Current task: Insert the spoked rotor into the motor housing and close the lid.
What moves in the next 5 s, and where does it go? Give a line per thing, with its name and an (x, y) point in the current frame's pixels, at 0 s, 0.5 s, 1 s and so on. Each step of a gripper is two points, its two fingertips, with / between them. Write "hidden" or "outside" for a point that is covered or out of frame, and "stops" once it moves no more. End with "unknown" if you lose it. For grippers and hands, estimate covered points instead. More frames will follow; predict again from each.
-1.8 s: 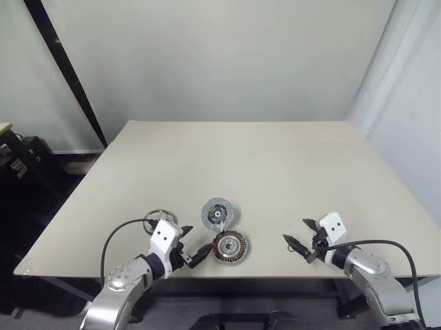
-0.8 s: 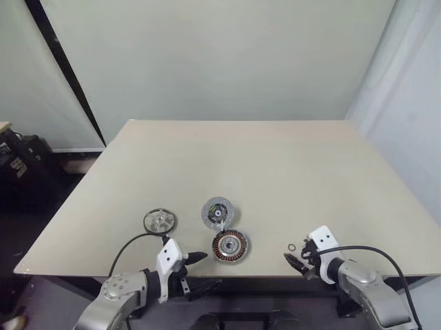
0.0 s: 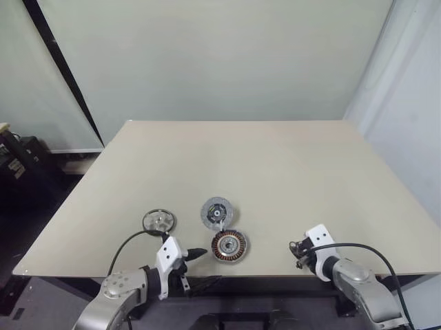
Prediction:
small black ring: (292, 245) (262, 233) (239, 237) (231, 242) stops
left gripper: (207, 251)/(222, 276) (196, 244)/(212, 266) (194, 243)/(209, 264) (194, 243)/(211, 265) stops
right gripper: (290, 247)/(294, 244) (260, 237)/(264, 233) (237, 239)/(240, 236) (229, 244)/(232, 241) (227, 245)/(231, 243) (227, 245)/(231, 243) (227, 245)/(231, 243) (227, 245)/(230, 243) (222, 252)/(234, 238) (226, 248)/(233, 240) (228, 246)/(232, 242)

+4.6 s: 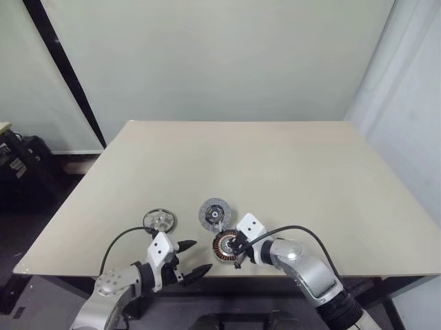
left gripper: (197, 241)/(213, 264) (197, 241)/(213, 264) (198, 242)/(214, 265) (200, 243)/(216, 266) (200, 243)/(216, 266) (201, 243)/(216, 266) (201, 243)/(216, 266) (200, 244)/(216, 267) (200, 245)/(216, 268) (193, 242)/(210, 260) (179, 243)/(199, 251)
right gripper: (228, 245)/(232, 241) (228, 246)/(232, 243) (227, 247)/(230, 244) (229, 245)/(232, 242) (229, 245)/(232, 242) (228, 244)/(232, 242) (228, 244)/(231, 242) (227, 244)/(231, 241) (227, 243)/(231, 240) (225, 241)/(231, 234) (220, 241)/(234, 224)

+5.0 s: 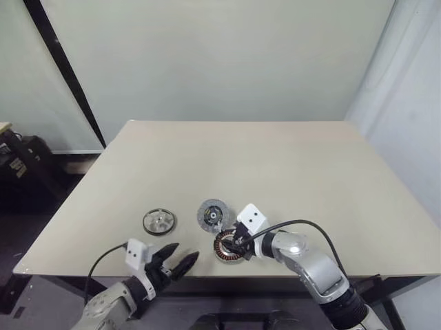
spoked metal rotor: (160, 222) (160, 222) (160, 222) (160, 218) (163, 216) (210, 224) (228, 234) (229, 239) (229, 242) stops
left gripper: (179, 243)/(199, 251) (165, 233)/(168, 241) (161, 221)/(156, 233) (155, 222)/(155, 230) (156, 225)/(155, 230) (199, 231)/(199, 236) (218, 238)/(217, 244) (219, 242)/(218, 247) (219, 245)/(217, 250) (219, 244)/(218, 250) (214, 241)/(212, 247)
right gripper: (220, 241)/(234, 224) (232, 239)/(249, 221) (238, 237)/(256, 219) (238, 236)/(258, 218) (246, 239)/(264, 221) (252, 247)/(270, 228) (257, 249)/(275, 231) (259, 249)/(277, 232) (259, 248)/(277, 232) (258, 247)/(277, 231) (257, 243)/(273, 230)

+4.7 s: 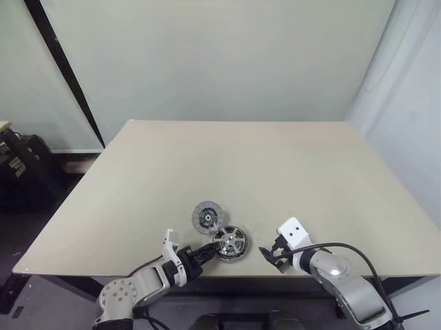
spoked metal rotor: (229, 242) (225, 245) (221, 248) (218, 250) (218, 250) (218, 250) (218, 249) (217, 246) (224, 240) (227, 243) (229, 245)
left gripper: (220, 242)/(218, 249) (211, 241)/(208, 246) (201, 239)/(199, 244) (195, 244)/(194, 248) (191, 246)/(195, 250) (186, 248)/(196, 253) (187, 253)/(198, 258) (187, 255)/(198, 259) (189, 255)/(200, 260) stops
right gripper: (258, 247)/(277, 231) (256, 240)/(270, 230) (254, 234)/(262, 228) (248, 233)/(253, 230) (234, 244)/(240, 241) (219, 254)/(227, 251) (218, 255)/(225, 253) (221, 251)/(226, 250) (229, 244)/(234, 243) (232, 246)/(237, 246) (248, 235)/(254, 233)

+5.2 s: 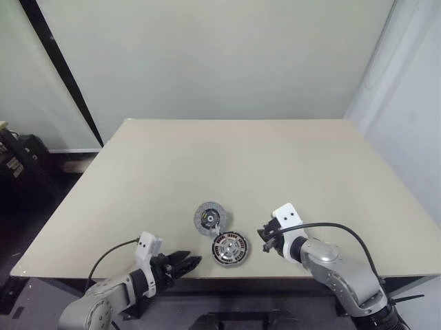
grey lid with circuit board: (211, 218) (211, 218) (211, 218) (211, 218) (211, 218) (211, 218) (220, 214) (232, 210) stops
left gripper: (191, 252)/(202, 257) (191, 254)/(202, 258) (191, 250)/(199, 253) (191, 246)/(196, 248) stops
right gripper: (257, 230)/(263, 226) (230, 245)/(235, 241) (239, 249)/(243, 242) (248, 252)/(251, 242) (241, 258)/(244, 240) (238, 260)/(241, 238) (235, 261)/(239, 235) (228, 259)/(240, 232) (232, 258)/(240, 229) (239, 259)/(238, 228) (238, 258)/(236, 229)

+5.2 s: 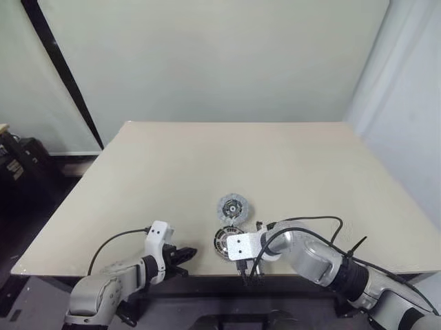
grey lid with circuit board: (233, 210) (260, 214) (260, 214) (260, 214) (260, 214) (259, 213) (259, 220) (257, 224) (257, 224) (257, 224) (250, 223)
left gripper: (192, 247)/(198, 250) (193, 245)/(198, 247) (192, 242)/(197, 244) (191, 240)/(196, 242) stops
right gripper: (236, 258)/(236, 229) (230, 253)/(242, 226) (232, 253)/(240, 225) (234, 253)/(238, 225) (234, 253)/(238, 224) (228, 252)/(240, 224) (220, 253)/(239, 229) (216, 251)/(238, 228) (216, 247)/(237, 224) (289, 204)/(298, 194) (252, 223)/(257, 217)

